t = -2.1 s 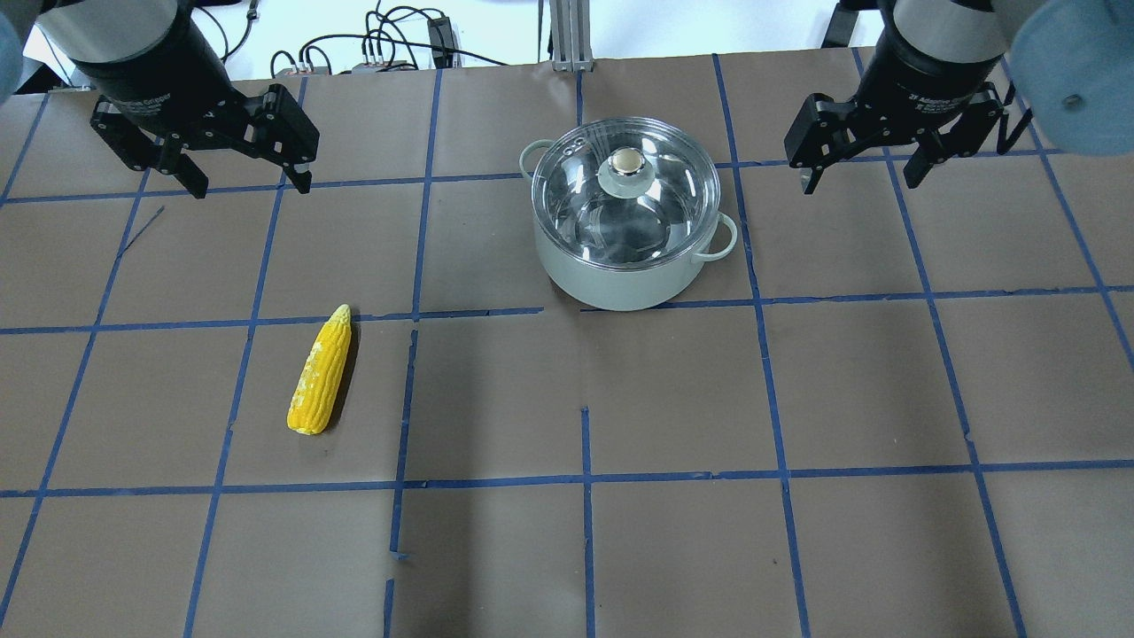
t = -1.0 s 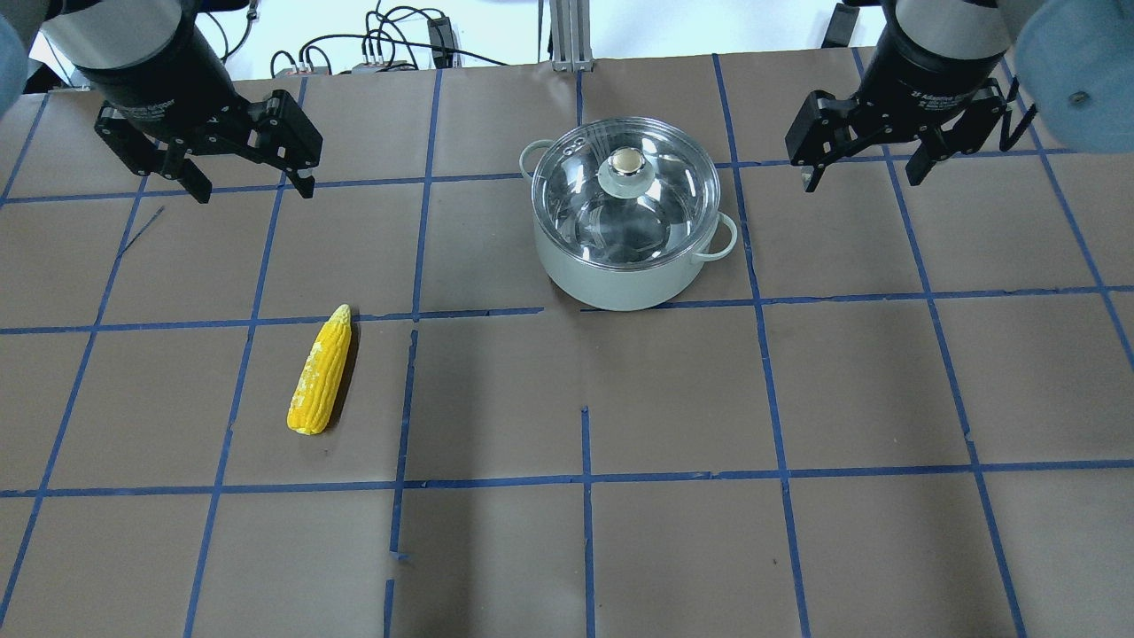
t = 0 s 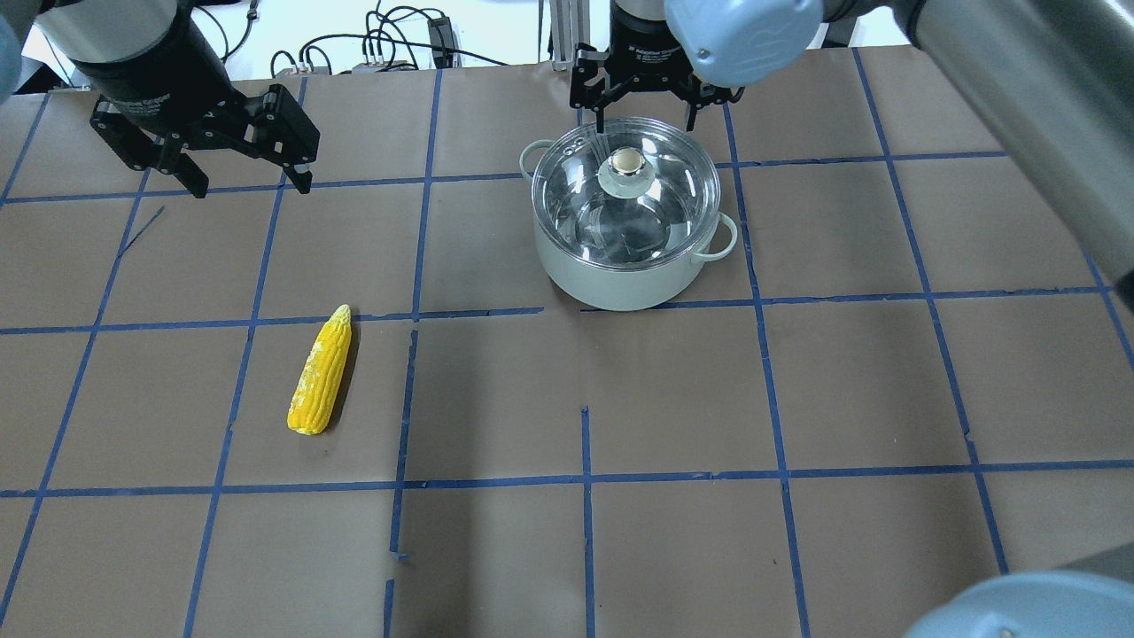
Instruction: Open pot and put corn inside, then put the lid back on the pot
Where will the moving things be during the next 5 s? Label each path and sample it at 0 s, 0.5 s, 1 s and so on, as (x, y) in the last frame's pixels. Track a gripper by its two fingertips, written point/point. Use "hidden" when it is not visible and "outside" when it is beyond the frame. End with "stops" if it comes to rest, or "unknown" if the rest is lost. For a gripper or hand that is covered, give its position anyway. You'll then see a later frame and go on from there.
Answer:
glass pot lid: (626, 191) (626, 191) (626, 191) (626, 191) (626, 191) (630, 190) (653, 168) (734, 138) (802, 142) (820, 159) (831, 170)
robot's left gripper: (206, 188)/(302, 183) (206, 188)/(302, 183) (206, 189)/(302, 184) (207, 191)/(303, 187) (209, 193)/(304, 189) (207, 192)/(303, 188) (209, 196)/(304, 192) (238, 272)/(318, 272) (251, 362)/(319, 361) (278, 382)/(339, 384) (293, 380)/(334, 385)
robot's right gripper: (606, 126)/(687, 126) (594, 158)/(665, 159) (596, 159)/(666, 160) (594, 162)/(660, 163) (600, 166)/(654, 167) (610, 169)/(647, 169) (622, 140)/(664, 140) (716, 92)/(765, 93) (794, 117)/(846, 118) (805, 129)/(858, 131) (806, 129)/(858, 131)

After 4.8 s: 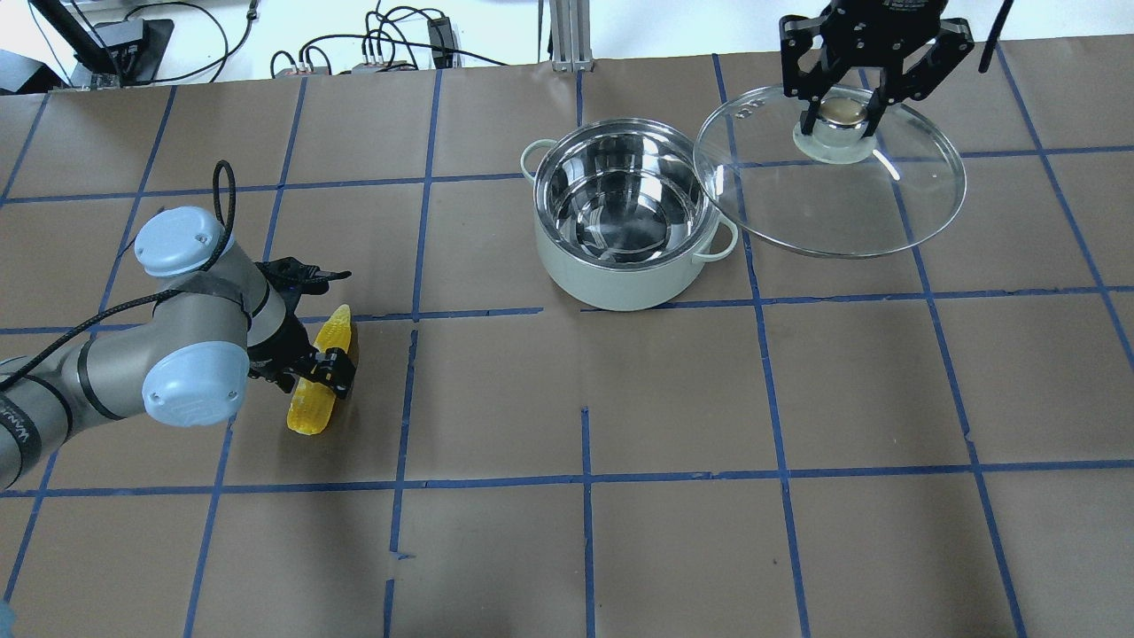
glass pot lid: (831, 170) (831, 170) (832, 170) (844, 167) (876, 161) (898, 158) (899, 157) (891, 155) (801, 155) (696, 161) (646, 173)
yellow corn cob: (321, 370) (316, 359) (329, 302) (416, 223) (526, 170) (585, 188) (602, 204) (603, 213) stops
robot's left gripper: (284, 380)/(339, 385) (298, 370)/(324, 374) (308, 310)/(336, 313) (392, 216)/(412, 212) (511, 158)/(528, 150) (567, 177)/(583, 171) (574, 197)/(607, 185) (540, 182)/(605, 159) (411, 169)/(483, 155) (243, 199)/(331, 195) (210, 209)/(305, 214)
robot's right gripper: (805, 129)/(858, 131) (806, 129)/(858, 131) (806, 129)/(859, 131) (817, 126)/(870, 128) (851, 120)/(904, 123) (876, 117)/(929, 120) (879, 117)/(932, 120) (877, 117)/(930, 120) (787, 115)/(838, 115) (667, 129)/(710, 125) (625, 144)/(665, 139)

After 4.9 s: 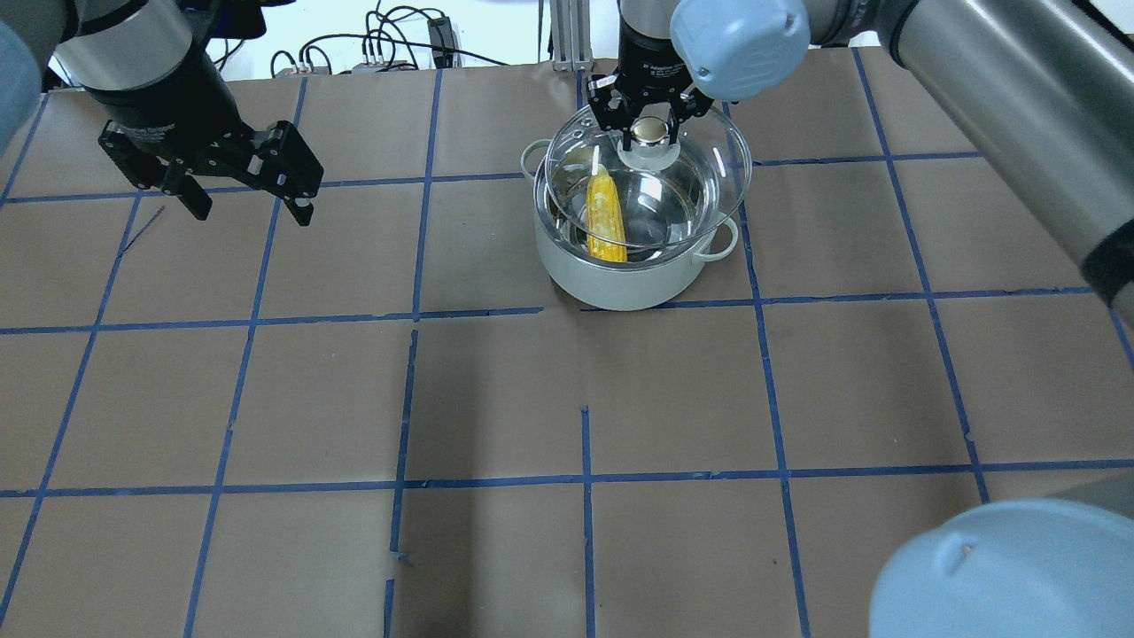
glass pot lid: (647, 172) (638, 179) (631, 186) stops
robot's left gripper: (209, 210)/(304, 214) (233, 193)/(326, 191) (213, 187)/(309, 182) stops
robot's right gripper: (627, 143)/(668, 138) (615, 148)/(654, 143) (610, 159)/(647, 154) stops

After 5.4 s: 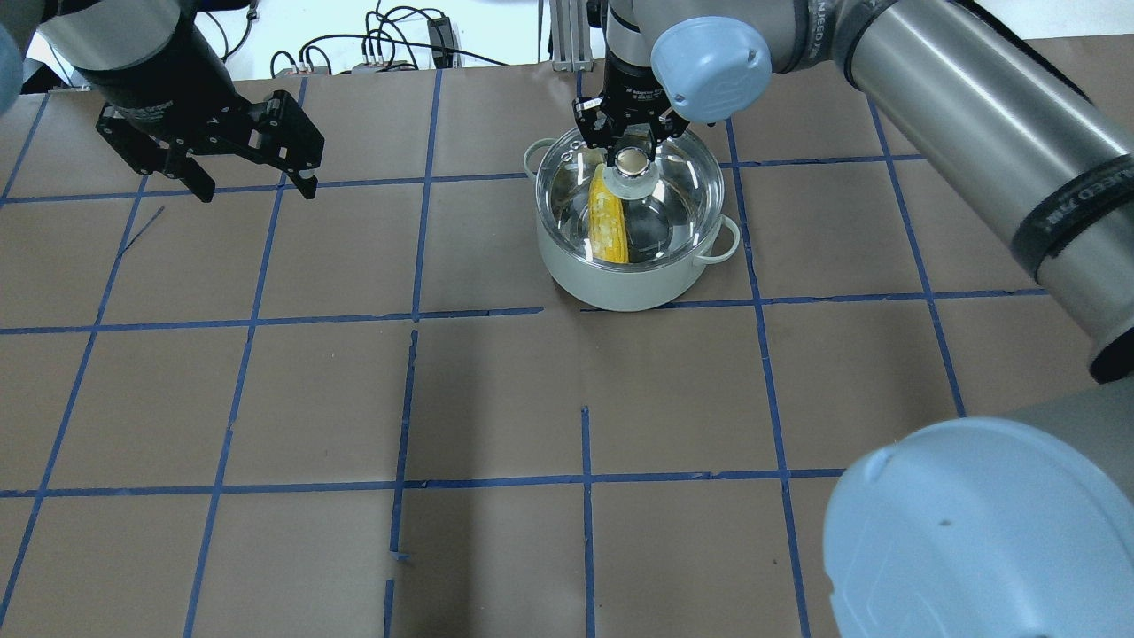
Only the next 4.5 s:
robot's right gripper: (610, 160)/(645, 156) (607, 153)/(650, 149) (606, 152)/(651, 147) (608, 157)/(649, 153) (612, 165)/(648, 161) (611, 167)/(648, 163) (604, 154)/(647, 149) (609, 135)/(655, 130) (679, 73)/(762, 69) (762, 119)/(854, 116)

